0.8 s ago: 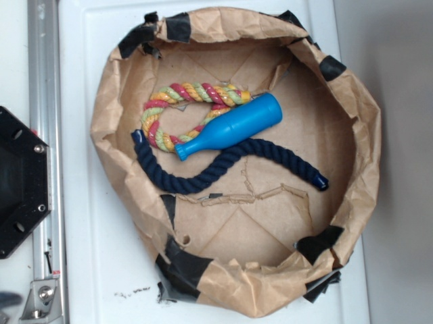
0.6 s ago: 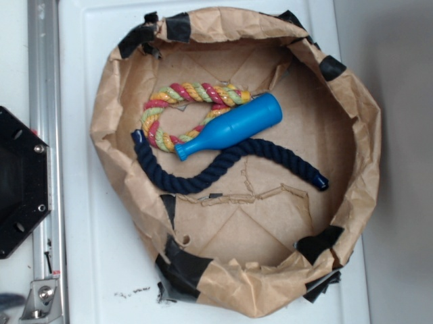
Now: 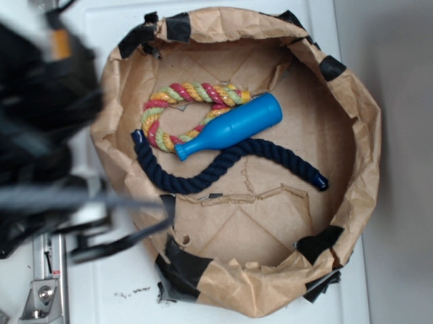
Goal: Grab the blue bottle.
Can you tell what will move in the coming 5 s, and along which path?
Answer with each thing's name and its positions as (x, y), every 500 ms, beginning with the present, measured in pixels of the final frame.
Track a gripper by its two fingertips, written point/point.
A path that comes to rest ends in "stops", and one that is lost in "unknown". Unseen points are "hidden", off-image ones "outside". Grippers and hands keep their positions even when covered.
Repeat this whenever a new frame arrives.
robot's right gripper: (84, 96)/(96, 190) (182, 84)/(204, 150) (226, 117)/(233, 180) (232, 74)/(236, 133) (247, 72)/(247, 130) (239, 78)/(261, 125) (232, 74)/(253, 116) (268, 120)/(277, 160) (285, 112)/(291, 154) (273, 98)/(288, 188) (237, 106)/(239, 177)

